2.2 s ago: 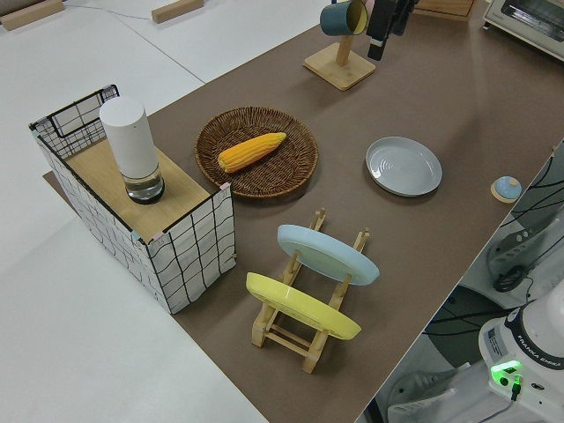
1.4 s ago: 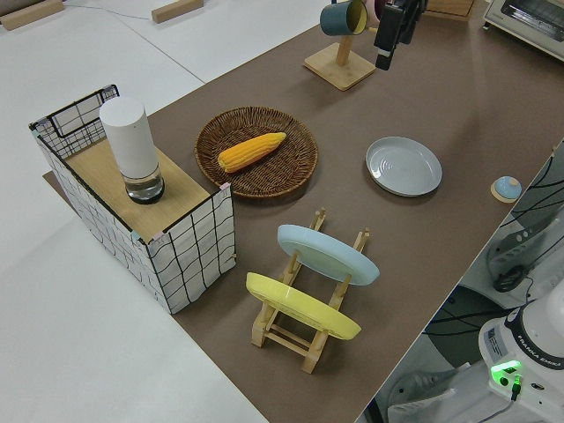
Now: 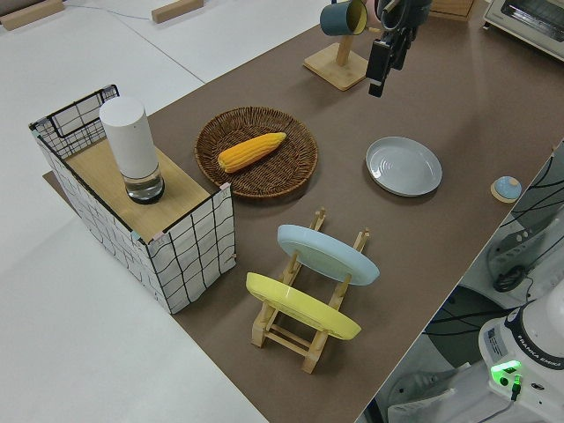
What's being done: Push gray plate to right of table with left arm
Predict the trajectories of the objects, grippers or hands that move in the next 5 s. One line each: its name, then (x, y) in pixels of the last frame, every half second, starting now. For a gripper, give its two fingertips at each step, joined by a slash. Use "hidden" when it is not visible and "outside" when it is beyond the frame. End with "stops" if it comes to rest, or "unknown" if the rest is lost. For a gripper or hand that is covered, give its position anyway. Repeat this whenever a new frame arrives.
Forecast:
gray plate: (404, 166) (404, 166) (404, 166) (404, 166) (404, 166) (404, 165) (410, 160) (416, 154) (429, 143) (445, 130) (456, 120)
black robot gripper: (375, 95)/(376, 93) (378, 127)/(380, 125) (381, 159)/(383, 157) (385, 185)/(387, 184) (387, 191)/(389, 189) (390, 196)/(393, 194) (398, 189)/(400, 187) (405, 182)/(408, 180) (421, 169)/(423, 167) (438, 154)/(441, 153) (450, 144)/(453, 143)

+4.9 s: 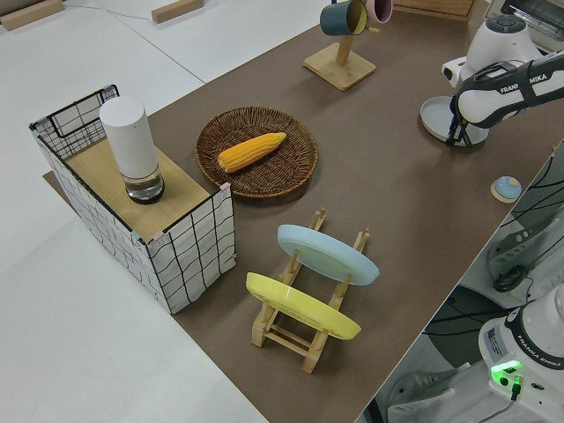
gray plate: (455, 121) (462, 113) (469, 106) (474, 100) stops
black robot gripper: (449, 145)/(452, 144) (457, 138)/(460, 136) (465, 130)/(467, 128) (471, 125)/(473, 123) (470, 130)/(473, 128) (465, 131)/(468, 129) (435, 120)/(438, 118) (406, 110)/(408, 108) (378, 99)/(380, 97) (369, 87)/(371, 85) (372, 70)/(375, 69)

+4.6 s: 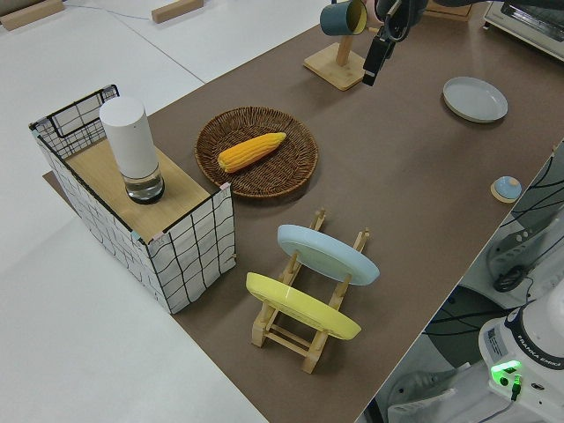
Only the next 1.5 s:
black robot gripper: (367, 85)/(369, 83) (374, 67)/(376, 65) (378, 60)/(380, 58) (379, 59)/(381, 57)

